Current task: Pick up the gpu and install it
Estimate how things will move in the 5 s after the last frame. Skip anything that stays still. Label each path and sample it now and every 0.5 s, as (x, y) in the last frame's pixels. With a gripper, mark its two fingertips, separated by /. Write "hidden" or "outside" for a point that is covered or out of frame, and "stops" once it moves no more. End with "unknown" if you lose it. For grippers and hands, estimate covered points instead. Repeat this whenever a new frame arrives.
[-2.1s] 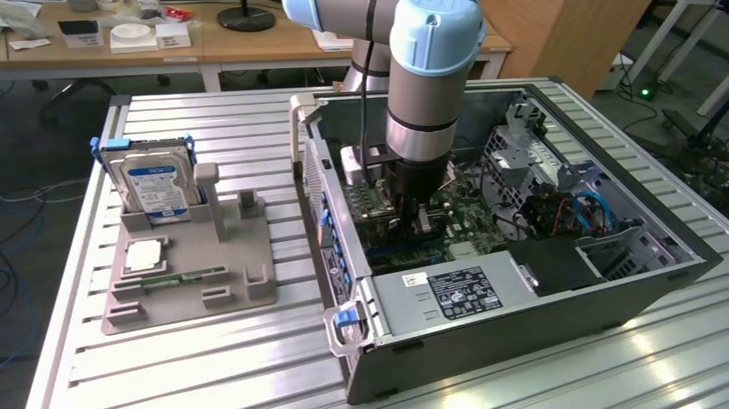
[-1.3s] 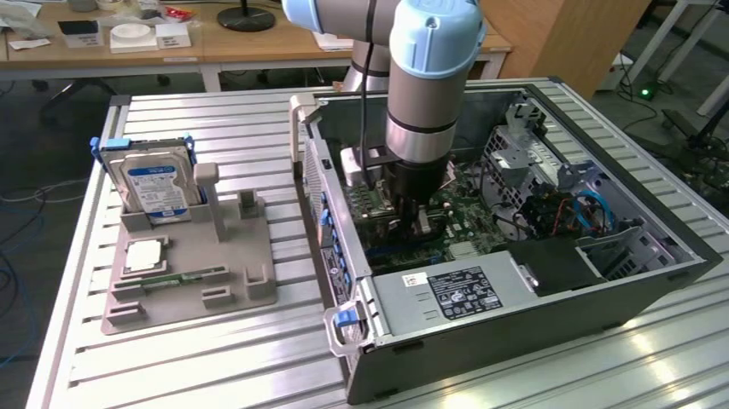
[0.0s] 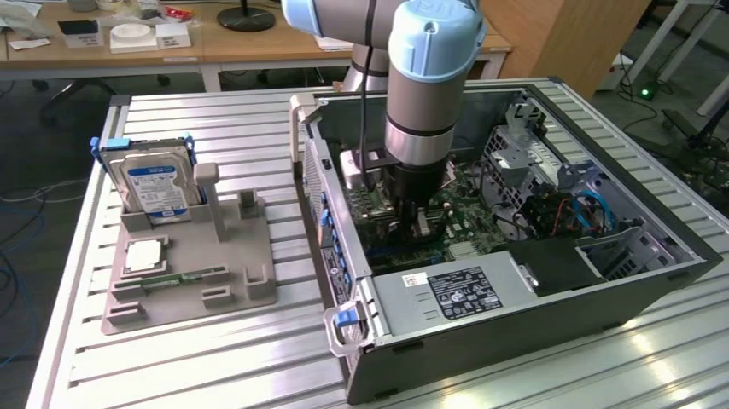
gripper: (400, 237)/(404, 247) (400, 238)/(404, 248) (400, 238)/(404, 248) (400, 234)/(405, 249) (401, 228)/(407, 245) (404, 219)/(410, 236) (406, 212)/(413, 229) (407, 211)/(413, 226) (409, 216)/(411, 221) stops

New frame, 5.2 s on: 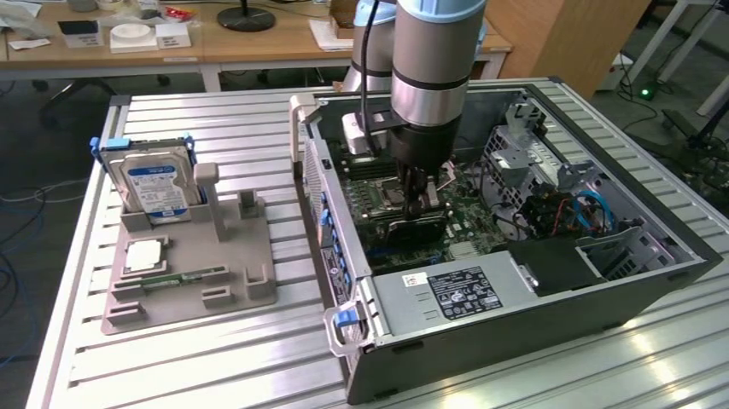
gripper: (410, 218)/(411, 218) (410, 218)/(410, 218) (409, 218)/(409, 218) (404, 219)/(404, 219) (401, 218)/(401, 219) (401, 212)/(401, 212) (396, 212)/(396, 213) (385, 214)/(386, 214) (377, 214)/(377, 215) (372, 213)/(372, 214) (364, 214)/(364, 214)

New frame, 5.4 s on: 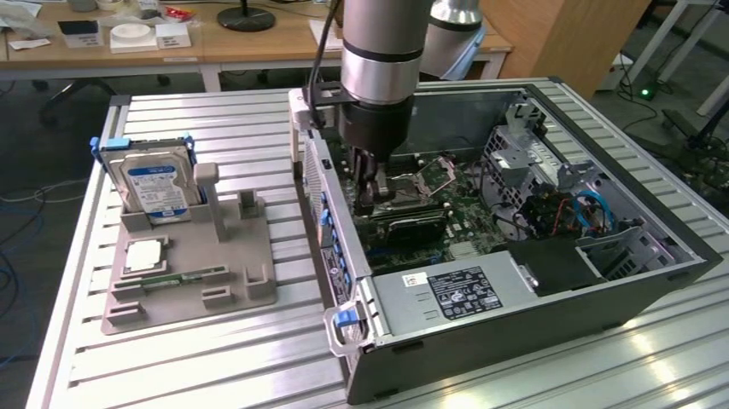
gripper: (362, 213)/(362, 213) (359, 213)/(359, 213) (352, 214)/(352, 215) (352, 216)/(352, 217) (352, 219)/(352, 219) (357, 219)/(357, 219) (359, 220)/(359, 220) stops

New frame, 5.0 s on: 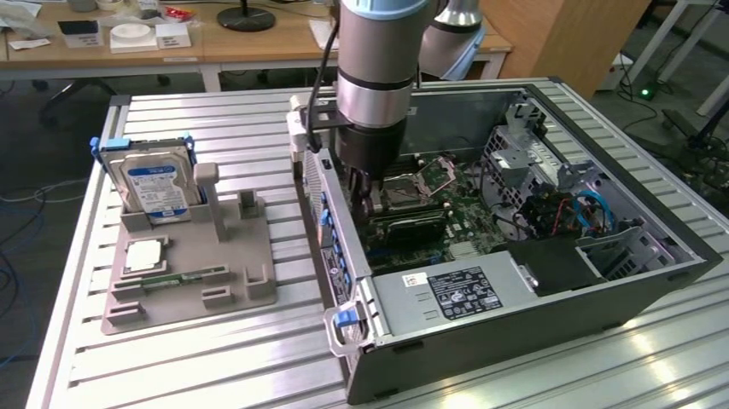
gripper: (359, 225)/(359, 225) (359, 221)/(359, 221) (360, 220)/(360, 220) (365, 217)/(365, 217) (368, 210)/(368, 210) (372, 209)/(372, 209) (373, 204)/(373, 204) (371, 205)/(371, 205) (365, 208)/(365, 208) (358, 212)/(358, 212) (349, 214)/(349, 215)

